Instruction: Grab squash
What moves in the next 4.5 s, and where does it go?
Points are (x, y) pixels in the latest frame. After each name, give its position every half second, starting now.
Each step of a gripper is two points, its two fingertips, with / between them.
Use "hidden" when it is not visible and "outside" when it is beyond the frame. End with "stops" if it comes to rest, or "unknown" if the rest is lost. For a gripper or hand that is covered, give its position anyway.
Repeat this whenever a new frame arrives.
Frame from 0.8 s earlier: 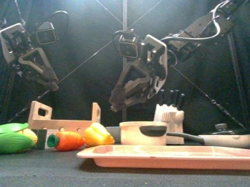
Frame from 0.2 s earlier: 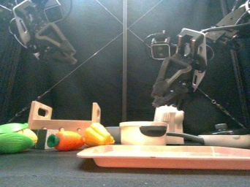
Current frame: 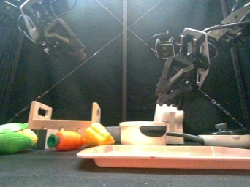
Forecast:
left gripper: (86, 56)/(83, 59) (102, 78)/(98, 82) (99, 84)/(94, 91) (78, 97)/(72, 101) (81, 110)/(76, 113) (87, 118)/(76, 117) (98, 115)/(90, 120) (104, 120)/(95, 127) (104, 131)/(91, 140) (105, 137)/(92, 146)
right gripper: (157, 102)/(160, 105) (168, 102)/(171, 106) (172, 105)/(175, 108) (172, 105)/(175, 109) (175, 109)/(178, 112) (178, 113)/(180, 116) (179, 116)/(182, 119) (181, 120)/(184, 123) (183, 125)/(186, 128) (183, 125)/(186, 128)

